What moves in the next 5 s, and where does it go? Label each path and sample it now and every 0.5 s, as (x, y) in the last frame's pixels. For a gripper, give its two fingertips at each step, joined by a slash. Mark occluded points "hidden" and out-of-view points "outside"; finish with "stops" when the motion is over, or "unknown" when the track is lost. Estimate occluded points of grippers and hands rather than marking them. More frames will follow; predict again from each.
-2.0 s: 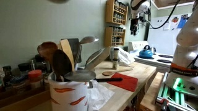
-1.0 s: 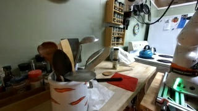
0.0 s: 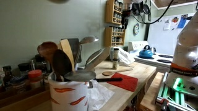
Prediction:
gripper: (125, 29)/(123, 29) (122, 31)/(121, 30) (120, 38)/(119, 38) (120, 42)/(118, 43) (118, 45)/(116, 46) (118, 47)/(116, 48) (118, 49)/(117, 50) (118, 50)/(117, 51) (118, 50)/(116, 51) (117, 52)/(116, 53) (117, 53)/(116, 54)

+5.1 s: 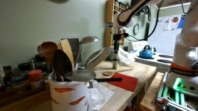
spice jar with black lid: (116, 54) (115, 54) (113, 48) (108, 44) (105, 51) (105, 55) (105, 59) (105, 62) stops
gripper: (117, 53)/(116, 54) (117, 53)/(116, 54) (114, 47)/(113, 48) (109, 43)/(108, 44) (106, 51)/(105, 52) (105, 53)/(104, 54) (106, 57)/(105, 59) (107, 61)/(105, 63) (107, 62)/(105, 64) (108, 56)/(104, 58) (112, 53)/(112, 55)

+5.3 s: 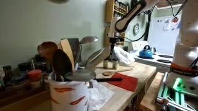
light wooden spoon: (115, 72) (115, 72) (115, 72) (115, 72) (115, 72) (115, 72) (115, 72) (115, 72) (116, 69) (117, 67) (118, 63)
gripper: (112, 53)/(111, 55) (113, 52)/(113, 54) (118, 54)/(121, 56) (122, 58)/(126, 61) (118, 60)/(122, 62) (120, 63)/(124, 67) (121, 66)/(126, 69) (122, 69)/(127, 72) (123, 70)/(124, 71) (124, 68)/(125, 69) (126, 62)/(128, 62)

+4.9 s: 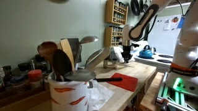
light wooden spoon: (118, 64) (119, 59) (120, 53) (117, 47) (113, 35) (113, 27) (114, 19) (116, 12) (113, 10) (111, 10) (110, 10)
gripper: (125, 62)/(127, 63) (127, 57)/(129, 57) (125, 50)/(127, 50) (121, 45)/(123, 46) (116, 31)/(119, 32) (112, 21)/(115, 23) (112, 20)/(115, 22) (117, 5)/(120, 7) outside/(120, 1) outside/(118, 1) outside

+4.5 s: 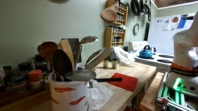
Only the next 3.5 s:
light wooden spoon: (111, 10) (110, 10) (110, 9) (109, 11) (108, 12) (101, 15) (89, 19) (81, 25)
gripper: outside/(118, 1) outside outside outside outside outside outside outside

